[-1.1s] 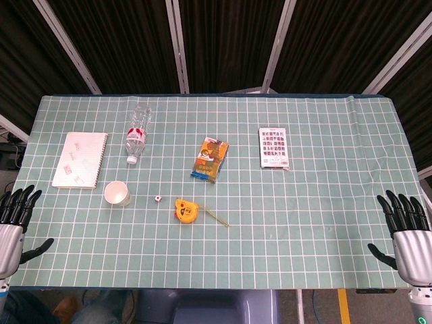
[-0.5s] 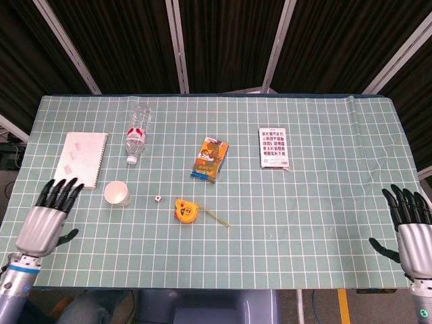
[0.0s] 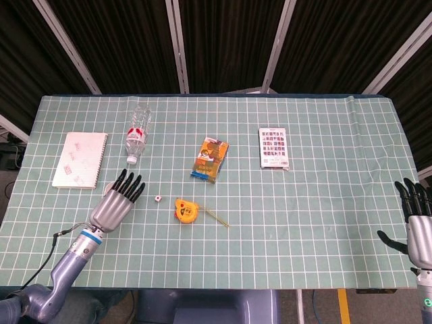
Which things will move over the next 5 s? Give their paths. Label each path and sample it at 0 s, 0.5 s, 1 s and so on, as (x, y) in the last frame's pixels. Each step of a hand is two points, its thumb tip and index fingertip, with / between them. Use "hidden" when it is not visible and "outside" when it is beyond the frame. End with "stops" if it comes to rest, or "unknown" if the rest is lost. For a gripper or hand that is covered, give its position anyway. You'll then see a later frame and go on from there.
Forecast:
white paper cup: (117, 194) (117, 194) (117, 195) (122, 199) (132, 205) (139, 201) (137, 204) (135, 207) (134, 207) (142, 197) (150, 185)
left robot hand: (128, 211)/(144, 184) (126, 207)/(147, 182) (121, 206)/(133, 193) (119, 209)/(126, 185) (130, 217)/(132, 192) (133, 222)/(144, 180) (137, 220)/(160, 187) (144, 220)/(162, 195) (142, 217)/(154, 199) (143, 206)/(146, 185) (149, 188)/(144, 170)

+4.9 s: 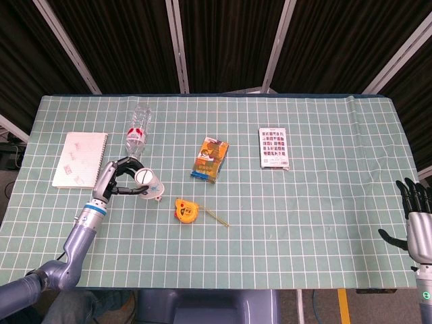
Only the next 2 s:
white paper cup: (149, 184) (155, 188) (158, 192) stops
left robot hand: (147, 188)/(142, 169) (154, 192)/(150, 175) (157, 196)/(154, 171) (143, 199)/(132, 154) (94, 220)/(81, 171)

